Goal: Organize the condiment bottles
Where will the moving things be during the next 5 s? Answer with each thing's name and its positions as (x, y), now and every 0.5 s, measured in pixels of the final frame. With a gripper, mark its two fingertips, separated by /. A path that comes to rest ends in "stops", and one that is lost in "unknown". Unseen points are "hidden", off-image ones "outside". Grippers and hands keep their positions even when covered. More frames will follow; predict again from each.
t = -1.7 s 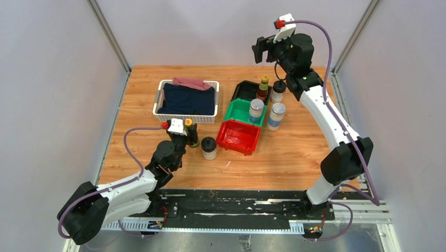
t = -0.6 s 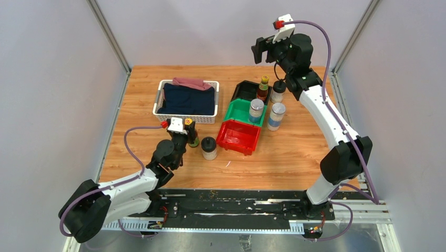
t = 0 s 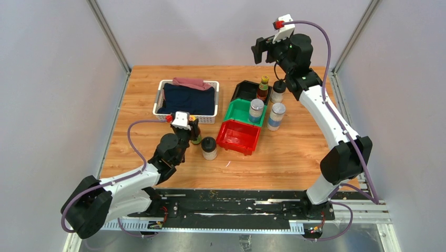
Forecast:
yellow-capped sauce bottle: (194, 131) (194, 129) (194, 125) (197, 118) (200, 113) (206, 107) (212, 101) (218, 95) (220, 91) (223, 87) (225, 83)
robot's left gripper: (191, 117)/(197, 118) (189, 115)/(196, 116) (190, 110)/(197, 111) (193, 104)/(200, 105) (198, 96)/(205, 98) (204, 91)/(211, 93) (212, 83)/(219, 86) (217, 78)/(223, 80) (219, 73)/(225, 75) (223, 68)/(229, 71) (223, 66)/(229, 68)
robot's right gripper: (252, 47)/(272, 40) (252, 48)/(272, 40) (252, 47)/(272, 41) (253, 46)/(273, 39) (253, 46)/(273, 39) (253, 46)/(273, 39) (254, 46)/(274, 39) (256, 46)/(276, 38) (260, 45)/(280, 38) (263, 44)/(284, 38) (266, 44)/(286, 38)

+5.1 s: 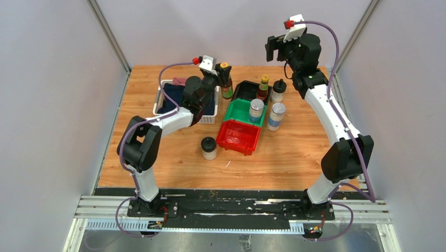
yellow-capped sauce bottle: (226, 82) (229, 76) (233, 75) (237, 76) (240, 78) (241, 79) (243, 80) (244, 81) (247, 83) stops
robot's left gripper: (224, 63)/(230, 66) (228, 57)/(234, 59) (232, 58)/(238, 60) (237, 59)/(242, 62) (240, 62)/(245, 64) (242, 63)/(246, 66) (243, 65)/(247, 68) (245, 64)/(250, 67) (250, 68)/(254, 71) (251, 71)/(255, 74) (251, 72)/(255, 76)
robot's right gripper: (266, 45)/(287, 39) (270, 44)/(291, 38) (275, 42)/(296, 37) (275, 42)/(296, 36) (275, 42)/(296, 36) (276, 41)/(297, 36) (277, 41)/(297, 36) stops

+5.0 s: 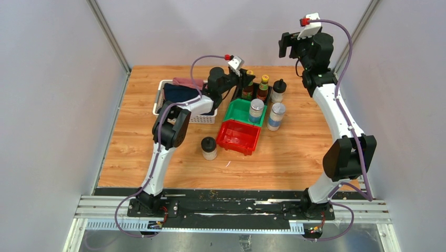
robot's left gripper: (251, 72)/(255, 76) (252, 73)/(256, 76) (252, 73)/(256, 77) (250, 73)/(254, 77) (250, 73)/(254, 77) (249, 76)/(255, 82) (248, 76)/(256, 84) (246, 78)/(255, 86) (232, 66)/(247, 74) (214, 64)/(234, 68) (210, 72)/(230, 74)
robot's right gripper: (280, 41)/(300, 37) (279, 41)/(300, 37) (279, 41)/(299, 37) (278, 42)/(299, 37) (278, 42)/(298, 38) (278, 42)/(298, 38) (278, 42)/(298, 38) (278, 42)/(298, 38) (279, 44)/(299, 41) (283, 56)/(302, 57) (282, 71)/(300, 72)

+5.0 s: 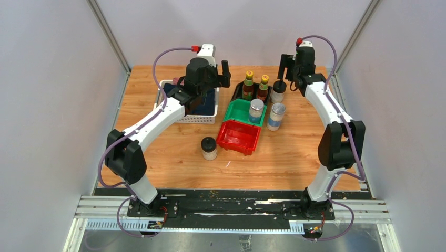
robot's left gripper: (210, 73)/(230, 74) (213, 74)/(233, 74) (210, 75)/(232, 76) (208, 78)/(229, 79) (206, 81)/(228, 83) (205, 78)/(227, 80) (205, 78)/(227, 80) (207, 80)/(228, 82) stops
robot's right gripper: (282, 72)/(299, 74) (282, 84)/(300, 86) (281, 96)/(299, 97) (283, 100)/(299, 101) (277, 111)/(292, 110) (273, 93)/(291, 93) (281, 94)/(300, 97) (278, 115)/(296, 116) (273, 116)/(290, 115) (269, 114)/(287, 113) (270, 113)/(288, 112)

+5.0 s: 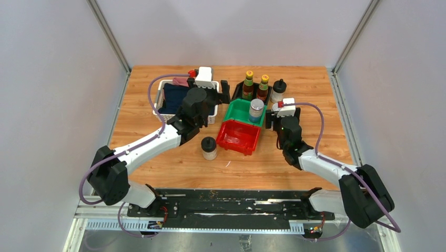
silver-lidded jar with blue label: (276, 116) (276, 116) (276, 116) (276, 116) (276, 116) (277, 116) (278, 115) (280, 114) (282, 111) (283, 107) (281, 103)
robot's right gripper: (270, 113)/(288, 112) (270, 111)/(288, 111) (273, 109)/(291, 110) (271, 109)/(289, 110) (271, 108)/(288, 108) (273, 107)/(286, 108) (274, 108)/(287, 108) (277, 104)/(290, 105) (279, 102)/(292, 103) (282, 95)/(296, 96) (279, 91)/(293, 91)

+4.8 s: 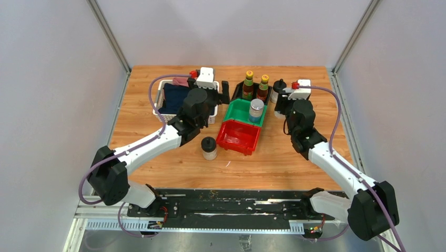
silver-lidded jar with blue label: (283, 104) (278, 99) (274, 94) (264, 94) (256, 91) (249, 91) (244, 91) (240, 93) (238, 95) (238, 97) (238, 99)
robot's left gripper: (206, 82)/(228, 85) (196, 70)/(220, 73) (189, 56)/(215, 59) (188, 53)/(215, 57) (188, 53)/(215, 57) (187, 51)/(214, 55) (186, 49)/(213, 53) (186, 49)/(213, 53) (187, 50)/(214, 54) (190, 51)/(217, 56) (192, 52)/(218, 57)
robot's right gripper: (280, 94)/(294, 94) (274, 86)/(289, 85) (265, 83)/(280, 81) (257, 83)/(271, 80) (249, 82)/(263, 78) (242, 80)/(256, 76) (237, 80)/(250, 76) (232, 82)/(245, 78) (229, 84)/(242, 80) (229, 86)/(242, 82) (229, 88)/(242, 84)

